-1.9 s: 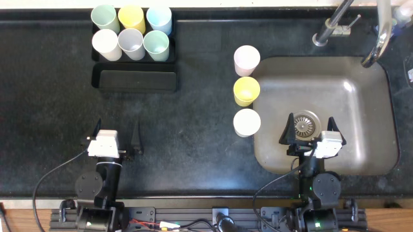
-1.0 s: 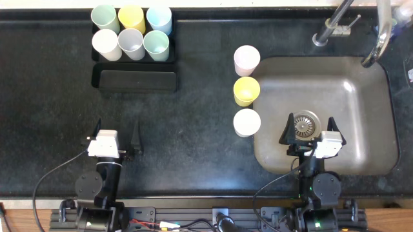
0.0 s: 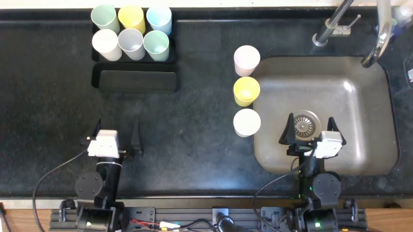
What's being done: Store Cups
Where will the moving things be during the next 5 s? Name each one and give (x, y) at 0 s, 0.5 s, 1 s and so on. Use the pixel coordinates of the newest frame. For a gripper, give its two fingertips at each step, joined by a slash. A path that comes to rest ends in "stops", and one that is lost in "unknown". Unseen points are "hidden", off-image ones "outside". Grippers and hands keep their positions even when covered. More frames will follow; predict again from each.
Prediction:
pink cup: (247, 61) (247, 61) (247, 61) (247, 61) (246, 60) (243, 59) (140, 23) (96, 56) (98, 67) (106, 70) (104, 72)
left gripper: (99, 119)/(137, 119) (142, 94)/(178, 93) (184, 69)/(219, 68) (218, 52)/(251, 49) (221, 63)/(245, 58) (229, 63)/(236, 61) (121, 25)/(125, 23) (84, 61)/(87, 58) (87, 73)/(90, 71) (96, 77)/(99, 74) (92, 83)/(99, 76)

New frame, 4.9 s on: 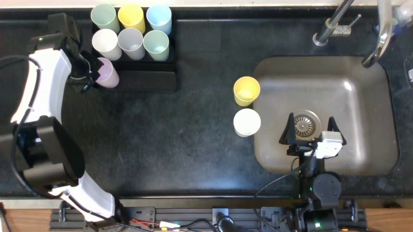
yellow cup: (247, 92) (247, 92) (247, 92) (247, 92) (247, 92) (231, 89) (163, 71) (128, 63) (131, 67) (133, 69) (132, 71)
left gripper: (96, 79)/(99, 77) (79, 96)/(101, 74) (182, 104)/(204, 86) (223, 109)/(245, 95) (230, 105)/(241, 98) (220, 98)/(223, 96) (154, 81)/(157, 79) (119, 74)/(122, 71) (123, 77)/(126, 74) (125, 79)/(128, 76) (123, 85)/(129, 82)

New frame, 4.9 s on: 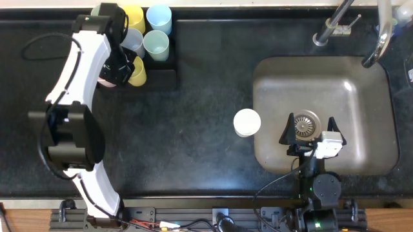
left gripper: (125, 81)/(128, 78) (116, 105)/(132, 96) (107, 130)/(136, 113) (103, 132)/(139, 121) (103, 119)/(141, 121) (99, 119)/(137, 119) stops
right gripper: (291, 113)/(332, 117) (291, 113)/(332, 117) (291, 113)/(332, 117) (291, 113)/(332, 117) (291, 113)/(332, 117) (291, 113)/(332, 117) (291, 113)/(332, 117) (291, 113)/(332, 117) (289, 118)/(331, 121) (271, 126)/(305, 113) (261, 125)/(288, 111)

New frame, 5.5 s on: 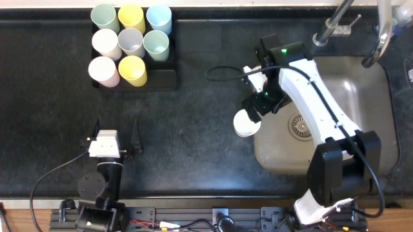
white cup: (247, 123) (247, 122) (243, 111) (208, 80) (165, 57) (160, 64) (160, 70) (161, 73) (158, 73) stops
right gripper: (255, 122)/(275, 112) (256, 120)/(268, 113) (253, 110)/(256, 108) (219, 85)/(222, 83) (176, 66)/(179, 63) (170, 72)/(173, 69) (168, 78)/(171, 75) (169, 80)/(173, 78) (165, 84)/(180, 75) (187, 78)/(210, 68) (217, 71)/(246, 61)

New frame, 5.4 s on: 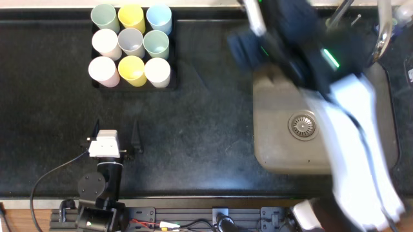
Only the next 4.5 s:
right gripper: (240, 64)/(274, 55) (308, 111)/(352, 113) (296, 126)/(338, 130) (293, 117)/(333, 121) (291, 113)/(332, 116) (287, 114)/(327, 116) (283, 115)/(322, 115) (279, 116)/(318, 114) stops

